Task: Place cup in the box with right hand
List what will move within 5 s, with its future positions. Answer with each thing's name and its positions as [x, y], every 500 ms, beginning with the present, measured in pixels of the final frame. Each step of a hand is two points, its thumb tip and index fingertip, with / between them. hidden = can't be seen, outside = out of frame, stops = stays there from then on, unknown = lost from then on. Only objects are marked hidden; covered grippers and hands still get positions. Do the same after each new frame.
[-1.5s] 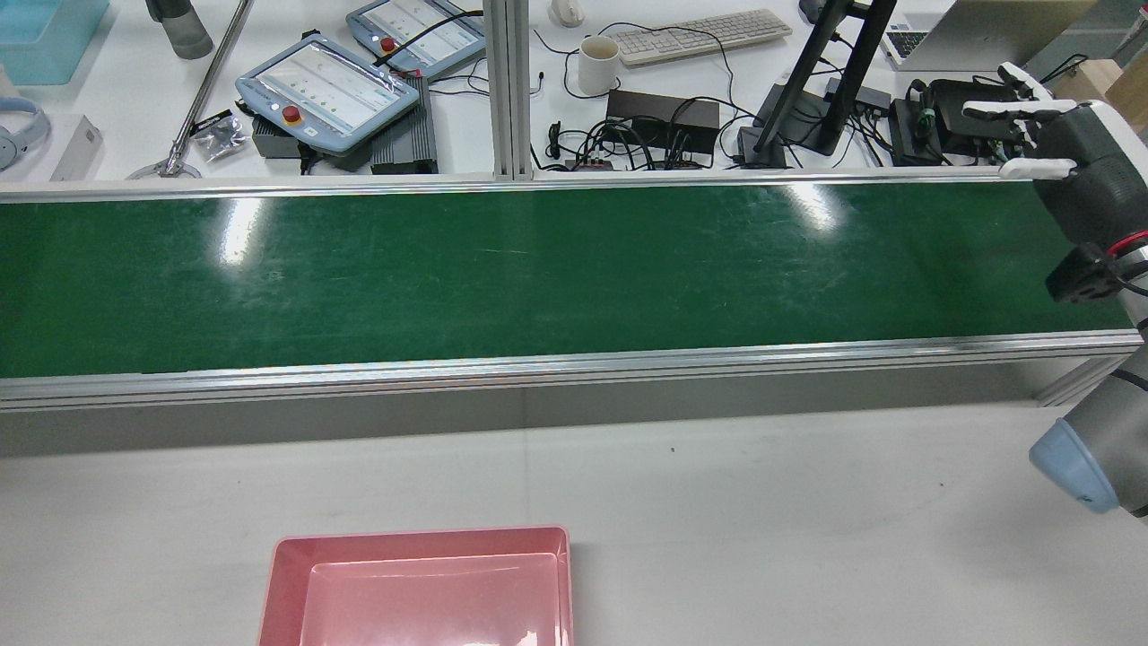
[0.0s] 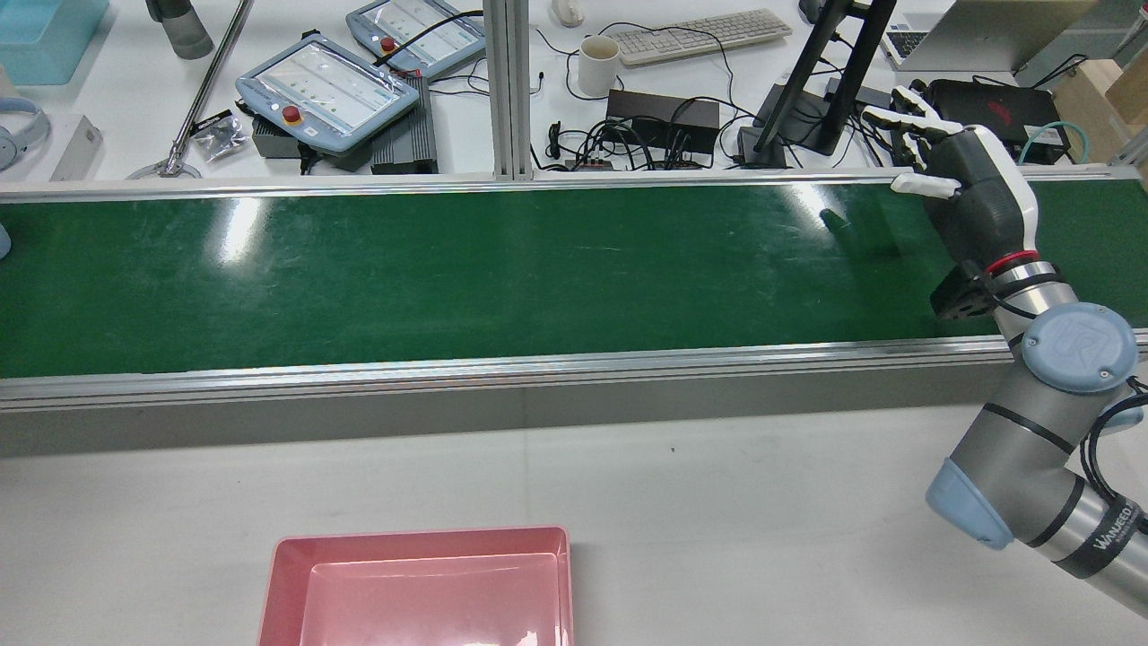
blue plastic cup: [0, 233] [31, 224] [62, 215] [90, 211] [116, 210] [188, 208] [246, 206] [304, 204] [363, 202] [402, 200] [434, 200]
right robot hand: [892, 185]/[863, 113] [868, 186]/[846, 119] [845, 186]/[828, 124] [837, 190]/[823, 130] [834, 194]/[820, 134] [832, 199]/[818, 141] [828, 201]/[816, 145] [818, 195]/[805, 139] [808, 190]/[794, 133] stops

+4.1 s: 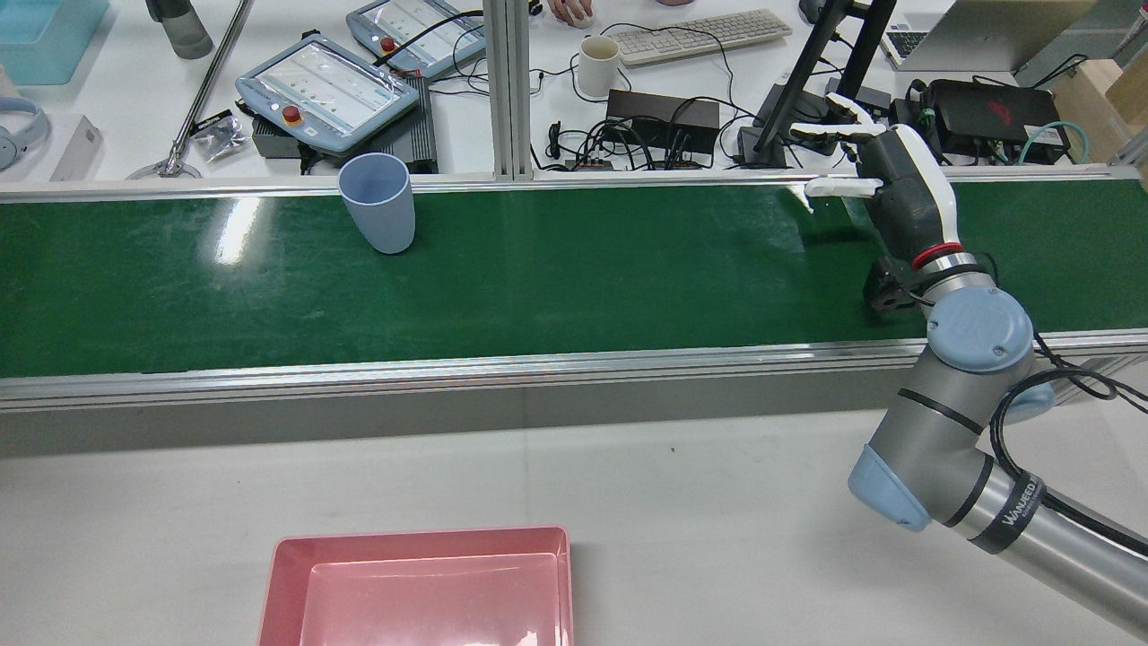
blue plastic cup: [378, 201] [410, 200] [442, 199] [490, 198] [546, 197] [604, 195] [641, 195] [678, 194] [729, 194] [765, 192] [795, 189]
right robot hand: [805, 188]/[791, 131] [803, 189]/[789, 132] [801, 190]/[788, 133] [800, 193]/[787, 135] [799, 198]/[787, 139] [792, 200]/[779, 143] [786, 206]/[773, 148] [780, 212]/[766, 154] [775, 219]/[762, 159] [779, 216]/[770, 157] [792, 207]/[785, 151]

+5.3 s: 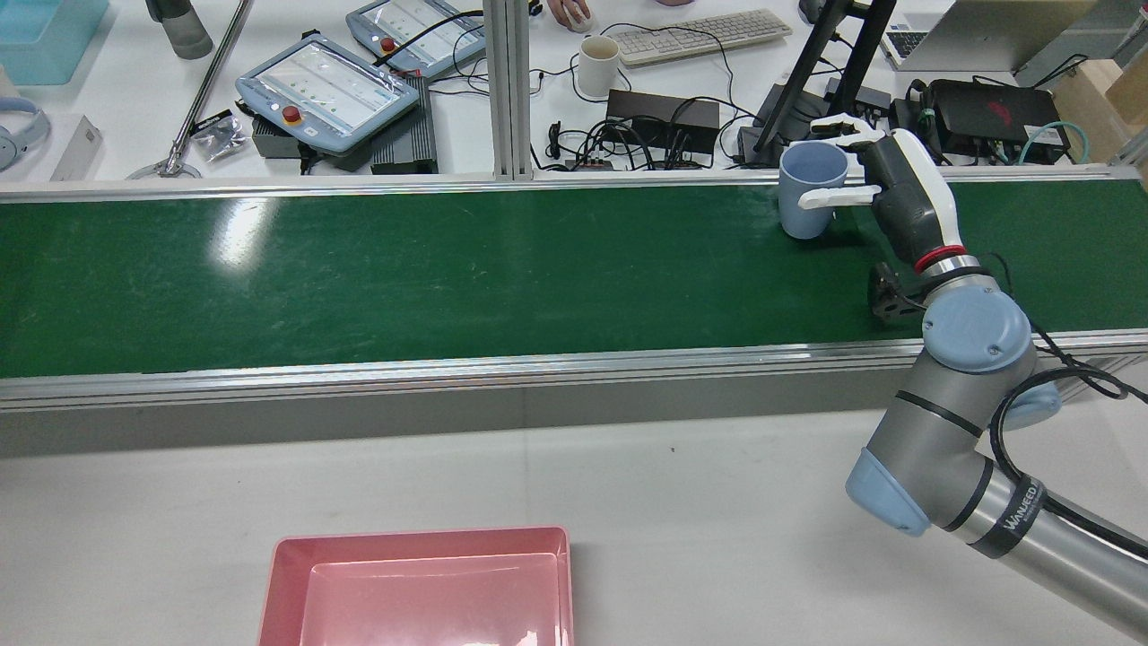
blue plastic cup: [811, 187] [834, 166] [818, 158] [697, 298] [587, 434] [521, 526] [462, 594] [399, 629] [343, 628] [322, 619] [321, 619]
right robot hand: [800, 201]/[795, 147] [814, 178]/[826, 122] [796, 186]/[787, 103] [683, 361]/[647, 242] [577, 516]/[535, 382] [533, 593]/[491, 456] [533, 607]/[485, 480] [559, 576]/[505, 457] [668, 432]/[607, 328] [869, 221]/[830, 148] [1074, 49]/[1088, 14]

